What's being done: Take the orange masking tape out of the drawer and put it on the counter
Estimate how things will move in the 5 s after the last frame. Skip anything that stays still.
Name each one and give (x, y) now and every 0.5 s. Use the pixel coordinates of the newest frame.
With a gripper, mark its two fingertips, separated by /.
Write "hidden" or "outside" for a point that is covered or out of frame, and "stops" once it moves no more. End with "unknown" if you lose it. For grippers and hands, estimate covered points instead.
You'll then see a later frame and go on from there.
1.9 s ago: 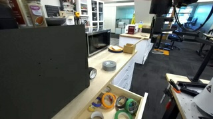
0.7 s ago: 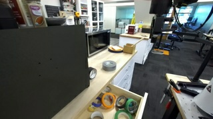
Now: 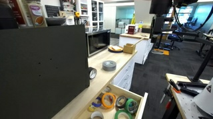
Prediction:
gripper: (151, 38)/(152, 42) (151, 48)/(153, 54) (140, 64)/(144, 73) (138, 67)/(142, 77) (133, 72)/(137, 84) (121, 83)/(125, 97) (111, 86)/(114, 100) (110, 90)/(113, 103) (112, 90)/(114, 103) (117, 94)/(120, 107) (117, 101)/(120, 114)

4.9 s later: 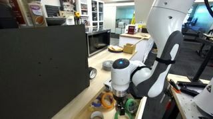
orange masking tape roll: (109, 100) (109, 100) (109, 100) (109, 100) (109, 100) (110, 99) (111, 95) (114, 89) (116, 81) (113, 74) (108, 71)
gripper: (117, 100)/(120, 113) (114, 103)/(118, 116) (110, 103)/(113, 115) (109, 100)/(110, 112) (109, 102)/(110, 109) (109, 103)/(109, 106) (110, 101)/(110, 103) (115, 93)/(115, 96) (117, 85)/(118, 87) (113, 78)/(113, 80) (107, 75)/(107, 77)

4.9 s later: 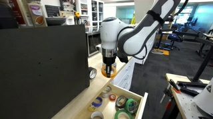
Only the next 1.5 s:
orange masking tape roll: (109, 71) (107, 72) (106, 73) (104, 75)
gripper: (108, 75)/(108, 77) (106, 75)/(105, 76) (106, 75)/(105, 77) (103, 75)/(102, 78)

